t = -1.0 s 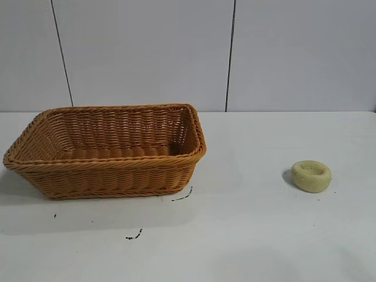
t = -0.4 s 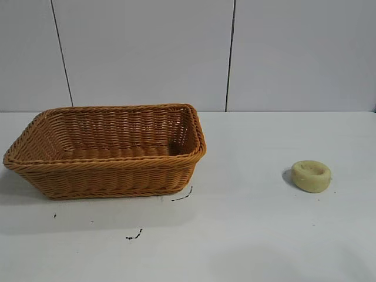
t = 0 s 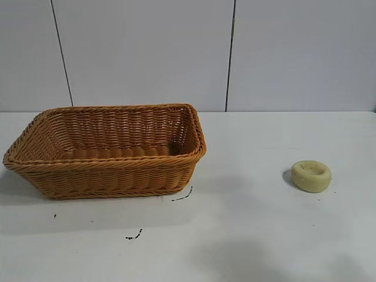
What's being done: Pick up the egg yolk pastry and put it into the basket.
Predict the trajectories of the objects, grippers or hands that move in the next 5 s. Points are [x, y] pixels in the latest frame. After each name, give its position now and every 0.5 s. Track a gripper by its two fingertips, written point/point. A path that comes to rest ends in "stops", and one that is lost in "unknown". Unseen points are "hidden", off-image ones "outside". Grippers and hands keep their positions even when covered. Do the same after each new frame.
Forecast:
pale yellow egg yolk pastry: [311, 176] [311, 176] [311, 176] [312, 175] [312, 174] [313, 114] [263, 80] [149, 103] [119, 139] [120, 156] [120, 157]
robot's right gripper: outside outside [311, 138]/[345, 136] [287, 170]/[318, 168] [297, 180]/[309, 179] [303, 125]/[306, 125] [256, 70]/[259, 70] [123, 91]/[127, 90] [103, 150]/[122, 145] [139, 86]/[167, 84] [256, 83]/[282, 81]

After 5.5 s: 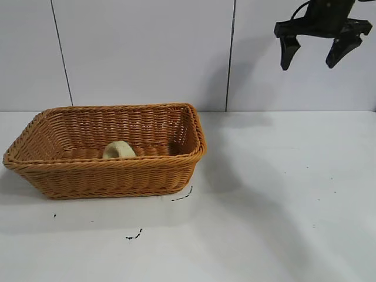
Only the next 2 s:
robot's right gripper: [291, 65]/[319, 65] [366, 42]/outside outside stops

